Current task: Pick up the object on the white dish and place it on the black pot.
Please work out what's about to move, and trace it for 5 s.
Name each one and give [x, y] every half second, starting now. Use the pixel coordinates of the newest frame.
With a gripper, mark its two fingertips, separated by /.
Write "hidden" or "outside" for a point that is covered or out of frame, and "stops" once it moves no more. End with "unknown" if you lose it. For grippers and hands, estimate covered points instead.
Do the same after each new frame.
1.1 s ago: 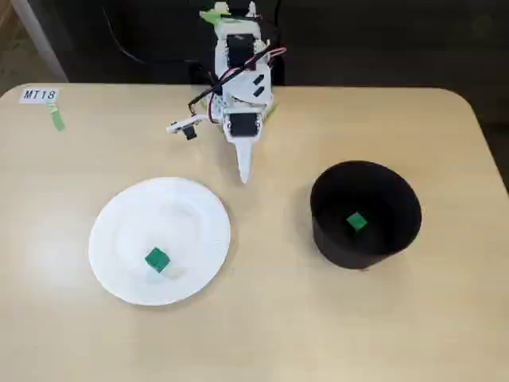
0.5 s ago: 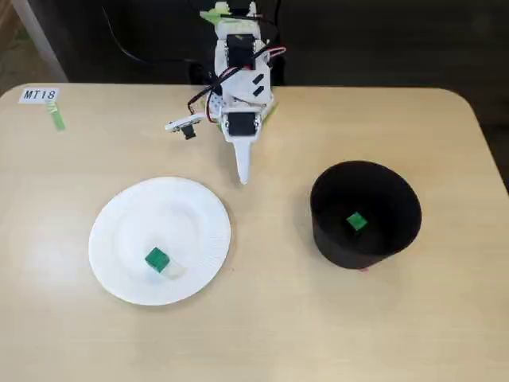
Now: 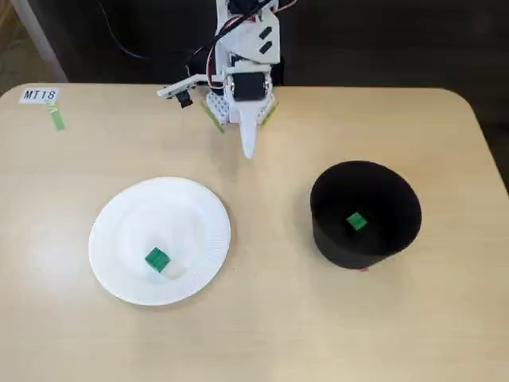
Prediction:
green cube: [157, 259] [157, 259] [157, 259] [157, 259] [157, 259] [160, 256] [160, 251] [152, 238] [210, 196] [297, 177] [359, 190]
gripper: [249, 156]/[249, 156] [218, 175]/[218, 175] [189, 208]/[189, 208] [166, 237]/[166, 237] [167, 236]/[149, 257] [164, 245]/[145, 272] [161, 259]/[155, 268] [157, 235]/[150, 245] [203, 177]/[199, 187] [307, 176]/[312, 185] [365, 189]/[374, 196]

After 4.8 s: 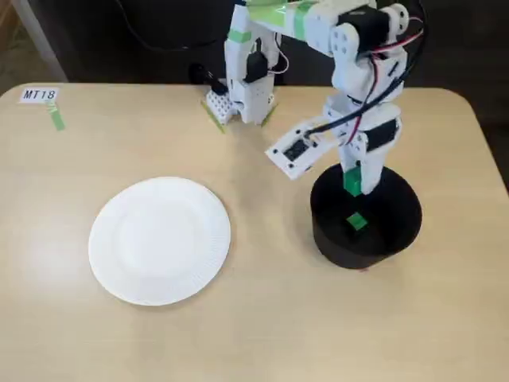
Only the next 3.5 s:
green cube: [355, 181] [367, 202] [380, 218] [381, 225] stops
gripper: [353, 181]/[361, 188] [365, 201]/[373, 208] [372, 205]/[393, 219] [361, 200]/[370, 208] [332, 134]/[332, 134] [254, 144]/[254, 144] [246, 168]/[246, 168] [240, 176]/[240, 176]

